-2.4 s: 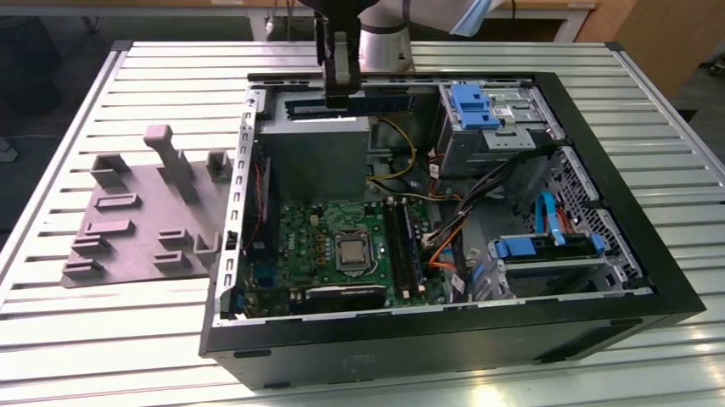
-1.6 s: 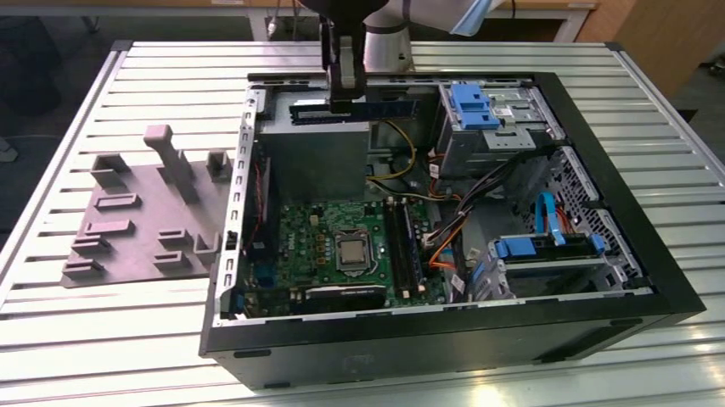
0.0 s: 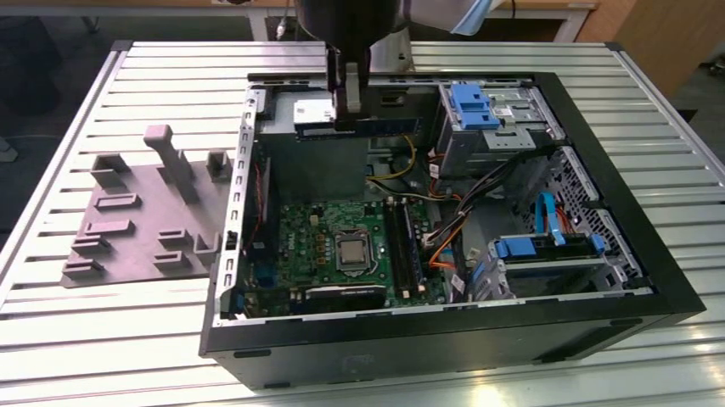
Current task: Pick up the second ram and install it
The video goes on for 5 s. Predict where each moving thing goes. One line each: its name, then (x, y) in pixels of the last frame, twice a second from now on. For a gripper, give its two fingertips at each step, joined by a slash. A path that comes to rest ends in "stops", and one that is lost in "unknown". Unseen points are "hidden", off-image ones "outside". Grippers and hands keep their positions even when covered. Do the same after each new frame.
dark blue RAM stick: (357, 128) (358, 134) (359, 140) (361, 147) (362, 152) (362, 156) (362, 160) (361, 165) (362, 169) (362, 174) (362, 179)
gripper: (345, 133)/(345, 135) (347, 139)/(347, 140) (348, 145)/(348, 146) (349, 151)/(349, 152) (350, 156)/(350, 157) (350, 161)/(350, 162) (351, 165)/(351, 166) (352, 169)/(352, 170) (352, 173)/(352, 174) (353, 177)/(353, 178) (353, 182)/(354, 183)

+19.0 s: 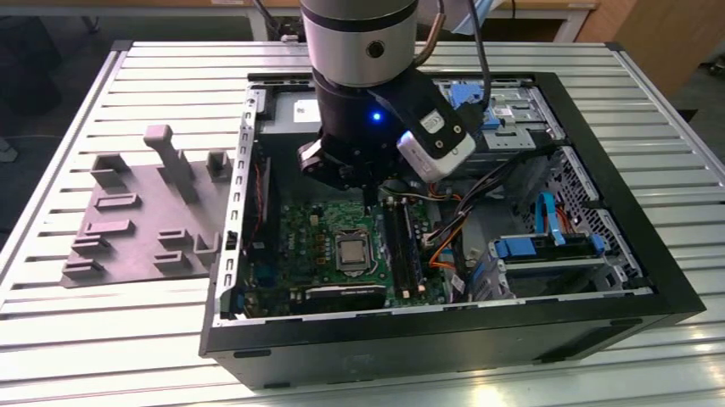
dark blue RAM stick: (376, 213) (376, 213) (375, 213) (375, 214) (375, 214) (376, 214) (379, 214) (384, 214) (389, 214) (394, 215) (399, 215)
gripper: (371, 204)/(369, 205) (371, 205)/(370, 205) (371, 205)/(370, 206) (371, 206)/(370, 206) (371, 206)/(370, 206) (372, 206)/(370, 206) (375, 205)/(374, 205) (380, 204)/(379, 204) (385, 204)/(384, 204) (389, 204)/(388, 204) (394, 203)/(393, 204)

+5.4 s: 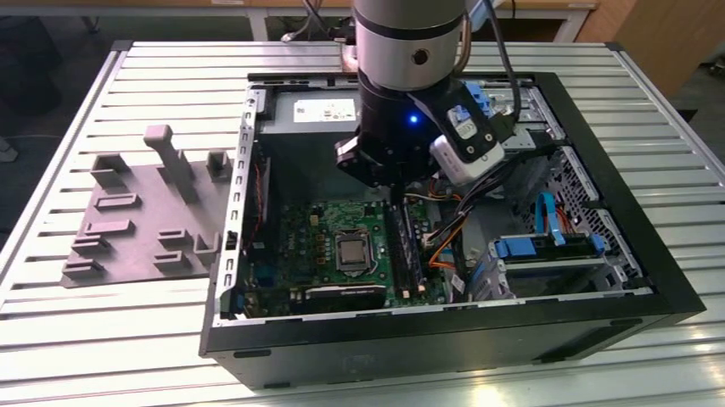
dark blue RAM stick: (402, 216) (404, 217) (404, 219) (404, 222) (403, 225) (403, 228) (402, 231) (403, 233) stops
gripper: (397, 203)/(396, 204) (399, 204)/(398, 204) (399, 205)/(398, 205) (399, 207)/(397, 208) (398, 210)/(397, 210) (397, 212)/(396, 212) (396, 215)/(395, 215) (397, 216)/(396, 217) stops

